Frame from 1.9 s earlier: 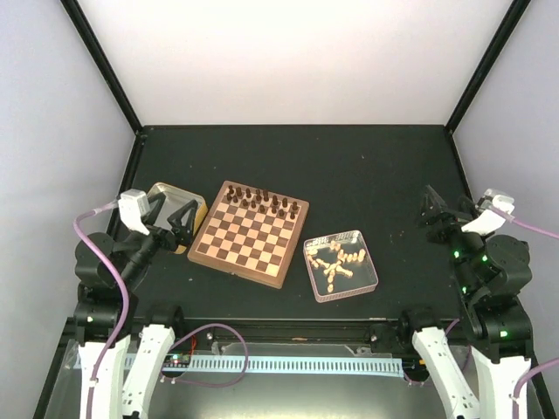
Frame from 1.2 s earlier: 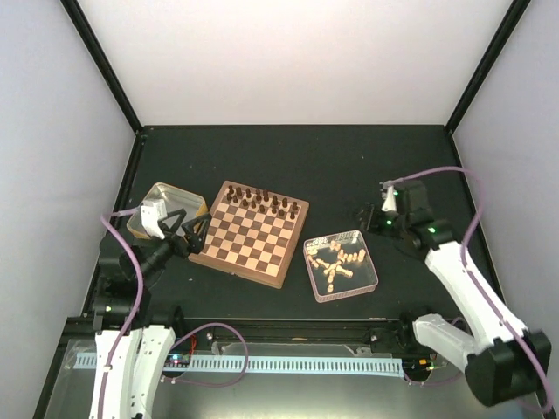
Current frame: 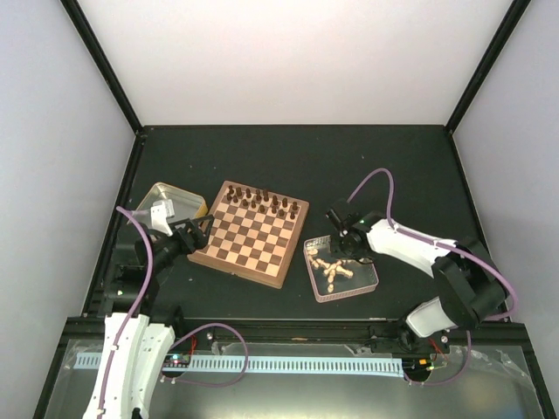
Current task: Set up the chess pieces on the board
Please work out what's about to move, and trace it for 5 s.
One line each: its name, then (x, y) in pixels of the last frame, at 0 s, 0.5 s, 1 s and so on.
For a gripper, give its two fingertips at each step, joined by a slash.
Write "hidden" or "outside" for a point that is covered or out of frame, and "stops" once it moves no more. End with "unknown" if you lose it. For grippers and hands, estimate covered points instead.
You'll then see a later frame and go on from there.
robot's left gripper: (190, 221)/(212, 217) (189, 221)/(211, 217) (187, 222)/(210, 217) (187, 222)/(210, 217) (187, 223)/(211, 218) (187, 224)/(212, 219) (201, 226)/(223, 225) (232, 242)/(251, 241) stops
robot's right gripper: (340, 252)/(345, 252) (341, 248)/(343, 248) (298, 241)/(300, 241) (276, 252)/(278, 252) (276, 258)/(280, 256) (271, 257)/(276, 255) (274, 248)/(282, 245) (331, 232)/(341, 233) (355, 242)/(363, 244) (363, 246)/(366, 246) (361, 247)/(365, 247)

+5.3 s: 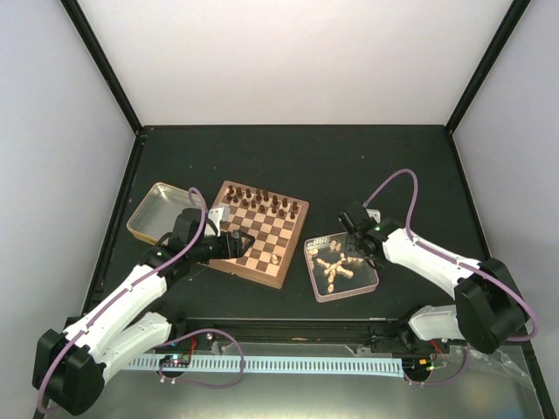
white chess knight: (274, 258) (274, 258) (274, 258) (274, 258) hidden hidden hidden hidden hidden (264, 264) (264, 264)
robot's left gripper: (235, 241)/(254, 240) (235, 241)/(254, 240) (235, 241)/(254, 240) (244, 244)/(262, 245) (265, 253)/(280, 255) (273, 255)/(278, 256) (261, 259)/(266, 260) (256, 260)/(269, 263) (243, 236)/(261, 237) (230, 229)/(250, 228) (225, 227)/(245, 226)

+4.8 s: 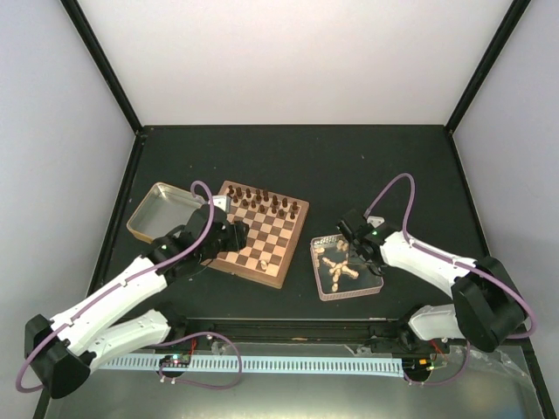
robot's left gripper: (228, 228)/(247, 227) (221, 229)/(240, 227) (204, 225)/(223, 222) (172, 232)/(193, 226) (151, 236)/(172, 228) (149, 237)/(170, 228) (148, 237)/(171, 227) (155, 236)/(181, 227) (166, 233)/(193, 226) (172, 231)/(199, 226) (185, 229)/(213, 225)
robot's right gripper: (365, 253)/(370, 254) (361, 237)/(365, 237) (320, 228)/(324, 228) (250, 233)/(254, 232) (240, 247)/(244, 245) (239, 256)/(243, 254) (234, 256)/(245, 251) (264, 222)/(278, 220) (327, 218)/(344, 220) (337, 237)/(353, 238) (337, 249)/(351, 248)

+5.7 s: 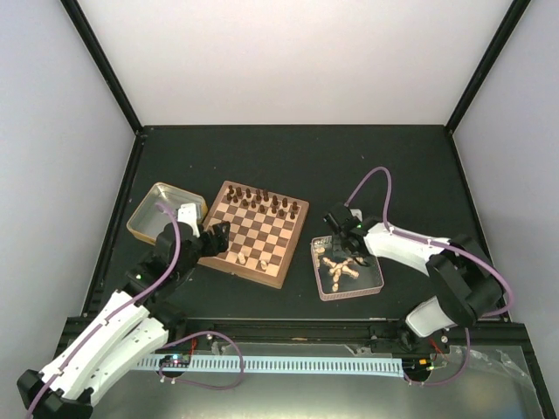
robot's left gripper: (202, 227)/(228, 224) (203, 227)/(229, 224) (203, 227)/(229, 223) (192, 223)/(218, 220) (182, 225)/(210, 223) (182, 226)/(209, 224) (181, 226)/(209, 224) (182, 226)/(210, 224) (189, 224)/(216, 223) stops
robot's right gripper: (344, 246)/(351, 246) (347, 243)/(349, 243) (344, 238)/(346, 238) (312, 233)/(314, 233) (281, 248)/(283, 247) (277, 258)/(278, 257) (274, 259)/(281, 257) (300, 234)/(308, 233) (362, 248)/(365, 248) (355, 250)/(359, 250) (355, 254)/(360, 255)

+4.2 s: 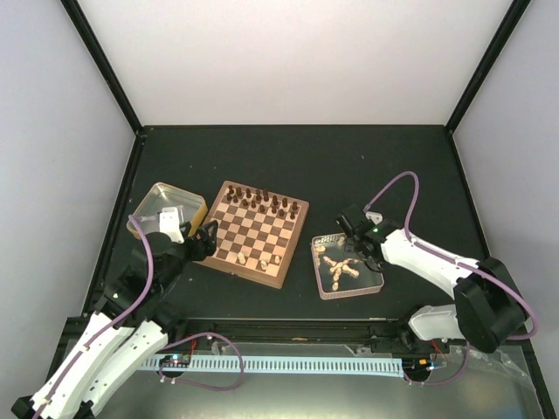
white chess pawn: (356, 258) hidden hidden hidden hidden hidden hidden hidden hidden hidden (266, 257)
robot's left gripper: (190, 224)/(216, 222) (191, 224)/(217, 222) (191, 224)/(218, 222) (191, 224)/(218, 222) (186, 228)/(213, 228) (181, 229)/(208, 231) stops
robot's right gripper: (360, 249)/(363, 249) (354, 250)/(359, 251) (356, 254)/(359, 255) (354, 243)/(356, 243) (304, 225)/(306, 225) (263, 235)/(265, 234) (265, 247)/(267, 247) (264, 252)/(266, 251) (263, 253)/(267, 252) (263, 255)/(269, 253) (262, 245)/(269, 244)

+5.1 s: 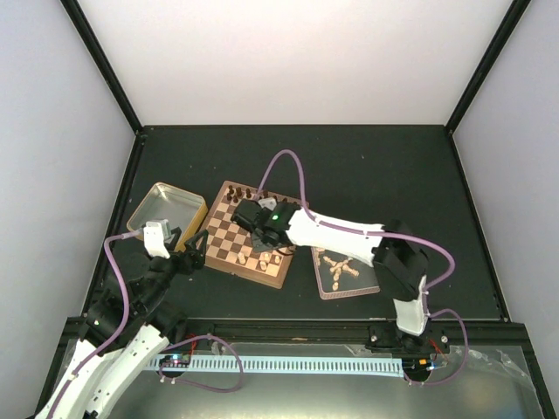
robot's right gripper: (266, 238)/(274, 237) (332, 235)/(342, 235) (356, 245)/(372, 247) (359, 250)/(368, 252) (359, 252)/(367, 253) (363, 253)/(365, 253) (353, 236)/(354, 237) (292, 219)/(294, 219) (255, 238)/(257, 237) (254, 245)/(255, 244) (255, 248)/(257, 248)

